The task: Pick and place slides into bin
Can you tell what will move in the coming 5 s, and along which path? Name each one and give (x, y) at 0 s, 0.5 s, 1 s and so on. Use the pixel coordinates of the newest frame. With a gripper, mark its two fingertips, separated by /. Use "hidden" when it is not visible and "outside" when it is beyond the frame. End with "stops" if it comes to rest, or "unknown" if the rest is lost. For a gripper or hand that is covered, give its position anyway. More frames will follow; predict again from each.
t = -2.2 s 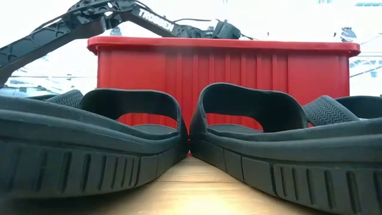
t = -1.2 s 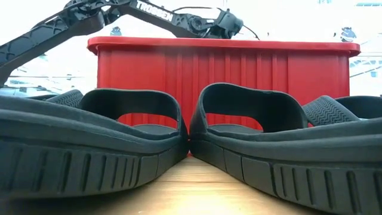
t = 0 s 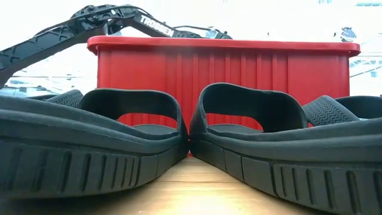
left gripper: (197, 90)/(204, 90) (197, 80)/(205, 80) (198, 70)/(206, 71) (192, 52)/(199, 52) (181, 28)/(187, 27) outside outside (1, 58)/(13, 57) (33, 89)/(43, 85) (41, 106)/(51, 101) (42, 116)/(53, 112)

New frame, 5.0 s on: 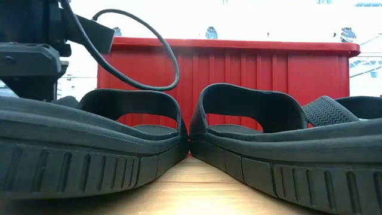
black sandal with woven strap: (55, 115) (64, 100) (89, 41) (168, 2) (163, 17) (161, 43) (160, 49) hidden hidden hidden hidden
left gripper: (42, 116)/(53, 112) (57, 91)/(64, 89) (74, 25)/(84, 24) outside outside (155, 40)/(162, 38) (151, 52)/(158, 51) (149, 61)/(156, 60) (146, 69)/(154, 68) (144, 66)/(151, 65) (142, 55)/(149, 54)

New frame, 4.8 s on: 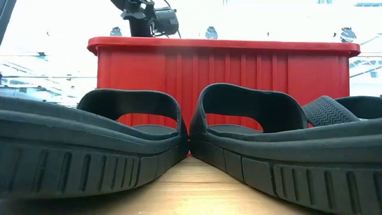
left gripper: (142, 56)/(149, 55) (142, 54)/(149, 53) (145, 54)/(152, 53) (146, 55)/(153, 54) (144, 59)/(151, 58) (144, 66)/(152, 64) (141, 39)/(148, 38) (148, 51)/(155, 50) (150, 62)/(158, 60) (153, 72)/(160, 70) (153, 70)/(160, 69)

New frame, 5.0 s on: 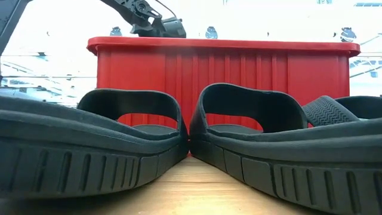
left gripper: (153, 70)/(160, 69) (155, 57)/(162, 56) (155, 63)/(162, 62) (154, 66)/(162, 65) (151, 61)/(162, 60) (151, 45)/(164, 44) (153, 26)/(160, 24) (144, 7)/(148, 4) (137, 6)/(142, 3) stops
right gripper: outside outside outside outside outside outside outside (305, 8)/(312, 17) (329, 31)/(345, 44) (340, 58)/(359, 72) (334, 86)/(357, 102)

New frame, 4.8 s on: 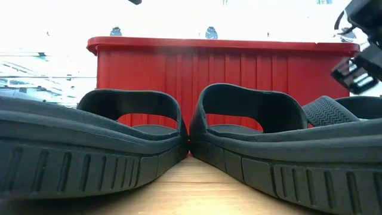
black sandal with woven strap: (345, 121) (345, 121) (344, 120) (343, 120) (342, 119) (342, 118) (342, 116) (342, 114) (342, 112) stops
left gripper: (136, 4)/(141, 2) (140, 8)/(144, 5) (127, 6)/(145, 6) (109, 3)/(145, 8) (96, 1)/(144, 9) stops
right gripper: (333, 74)/(355, 92) (337, 104)/(360, 116) (337, 113)/(361, 122) (337, 116)/(361, 123) (337, 118)/(361, 124) (339, 116)/(362, 122) (340, 114)/(363, 120) (340, 112)/(362, 118) (340, 109)/(361, 115) (339, 104)/(359, 111) (338, 99)/(357, 106)

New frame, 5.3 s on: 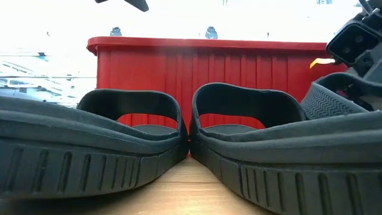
black sandal with woven strap: (343, 109) (339, 87) (335, 66) (309, 44) (250, 21) (206, 10) (217, 36) hidden hidden hidden hidden
right gripper: (337, 96)/(355, 103) (333, 62)/(351, 69) (329, 28)/(346, 35) (327, 7)/(343, 14) outside outside (215, 32)/(225, 39) (216, 51)/(225, 57) (217, 70)/(225, 74) (216, 79)/(226, 83) (215, 80)/(226, 84)

